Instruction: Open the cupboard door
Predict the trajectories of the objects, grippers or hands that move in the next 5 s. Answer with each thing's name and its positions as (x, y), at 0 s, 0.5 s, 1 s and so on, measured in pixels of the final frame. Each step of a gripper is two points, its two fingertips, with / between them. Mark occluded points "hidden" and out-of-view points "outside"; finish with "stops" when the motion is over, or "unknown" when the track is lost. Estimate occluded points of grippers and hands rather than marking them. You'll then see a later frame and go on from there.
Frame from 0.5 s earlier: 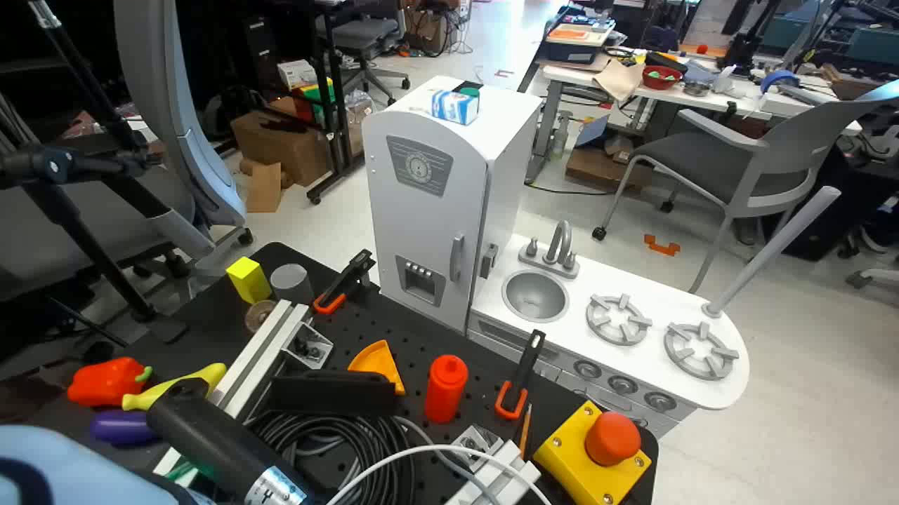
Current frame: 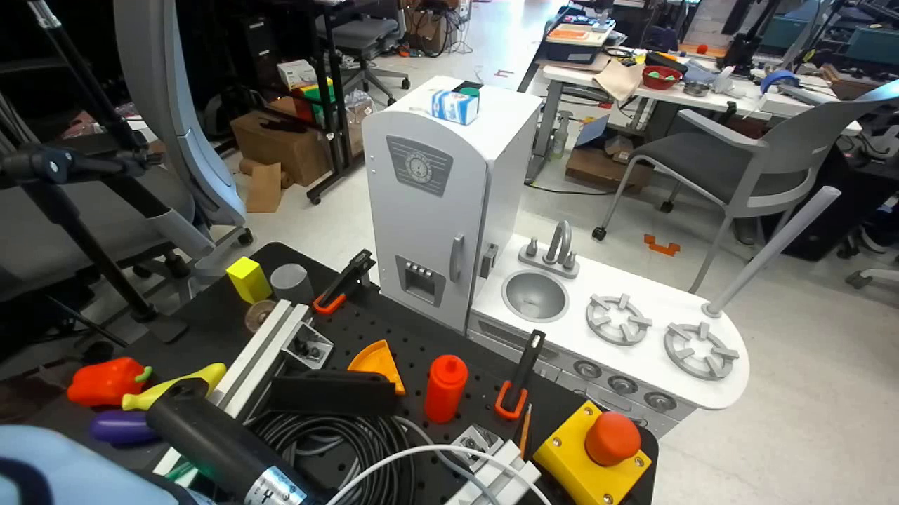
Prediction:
white toy cupboard door: (424, 217) (424, 217) (424, 217) (424, 217) (424, 217) (424, 217) (424, 217) (424, 217) (423, 218) (416, 220) (381, 214)
gripper: (715, 32)/(604, 12) (715, 32)/(604, 12) (715, 32)/(604, 12) (715, 32)/(604, 12) (715, 32)/(604, 12) (706, 58)/(602, 38) (621, 143)/(554, 128) (560, 153)/(508, 142) (525, 162)/(477, 156) (516, 163)/(466, 168) (483, 207)/(434, 216)

